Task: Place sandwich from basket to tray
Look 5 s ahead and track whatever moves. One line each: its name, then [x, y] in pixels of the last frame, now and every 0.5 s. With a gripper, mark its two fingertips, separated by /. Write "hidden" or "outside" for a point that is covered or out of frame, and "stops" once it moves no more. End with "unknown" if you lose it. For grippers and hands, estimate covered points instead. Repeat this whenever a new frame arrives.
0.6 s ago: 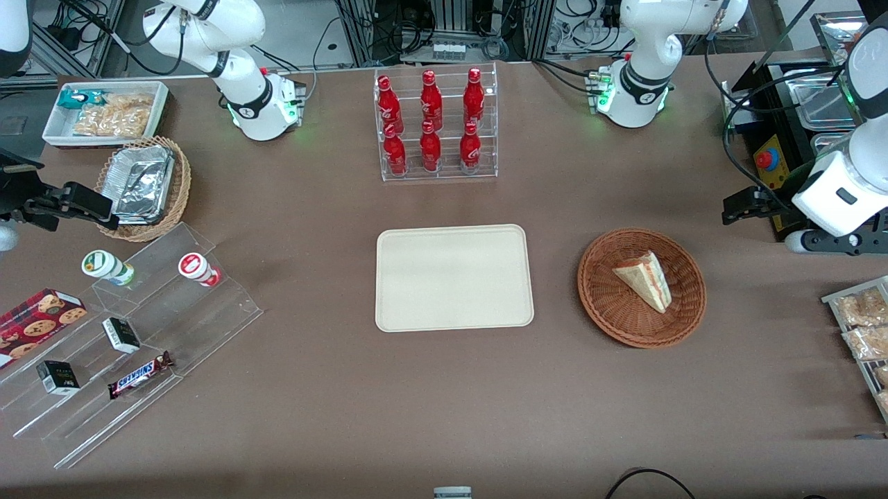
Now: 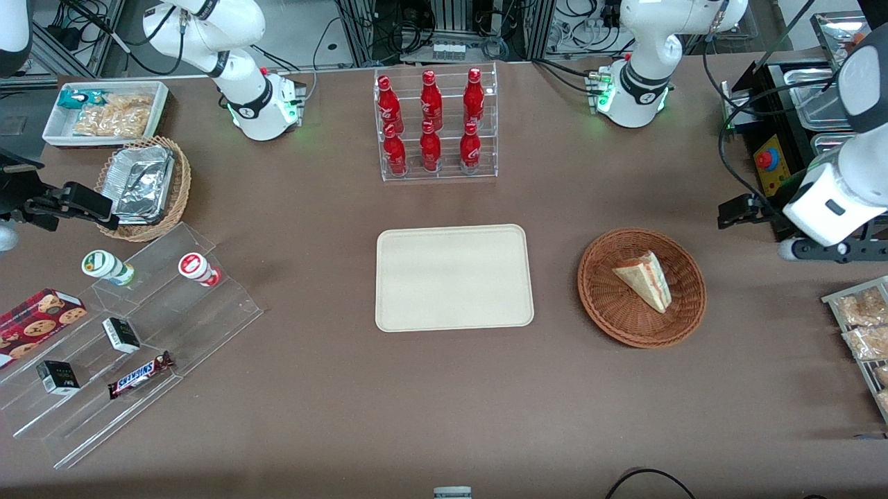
triangular sandwich: [645, 280] [645, 280] [645, 280] [645, 280] [645, 280] [645, 280] [645, 280] [647, 282] [624, 287] [571, 289] [510, 290]
gripper: [722, 224]/[775, 224] [691, 250]/[737, 251] [666, 263]/[703, 245] [660, 275]/[682, 244] [648, 278]/[668, 248] [644, 281]/[663, 252] [638, 281]/[653, 257] [643, 274]/[647, 268] [632, 273]/[637, 270] [578, 277]/[584, 276] [515, 274]/[521, 273]

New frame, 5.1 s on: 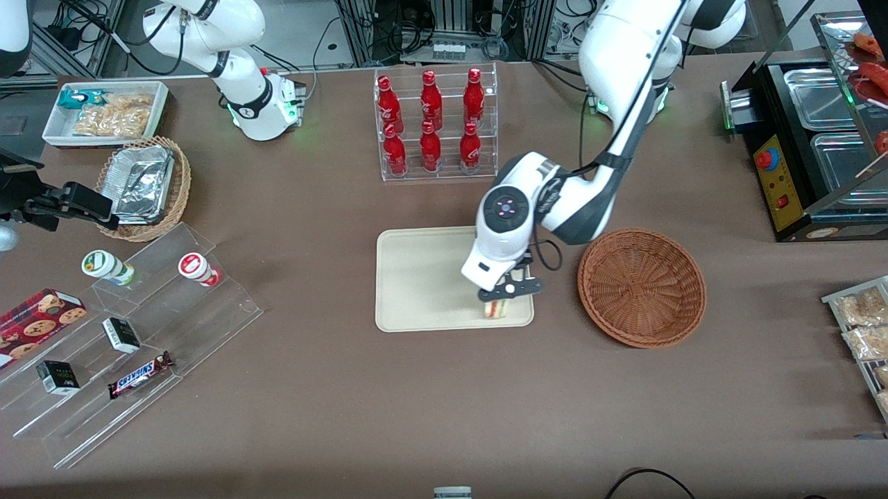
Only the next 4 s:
triangular sandwich: [494, 290] [465, 288] [452, 276] stops
gripper: [498, 274]/[504, 273] [461, 275]/[467, 273] [451, 264]/[457, 262] [447, 263]/[459, 259] [429, 266]/[467, 256] [493, 266]/[534, 248] [569, 265]/[611, 245] [646, 232]/[694, 221] [706, 202]/[758, 200]

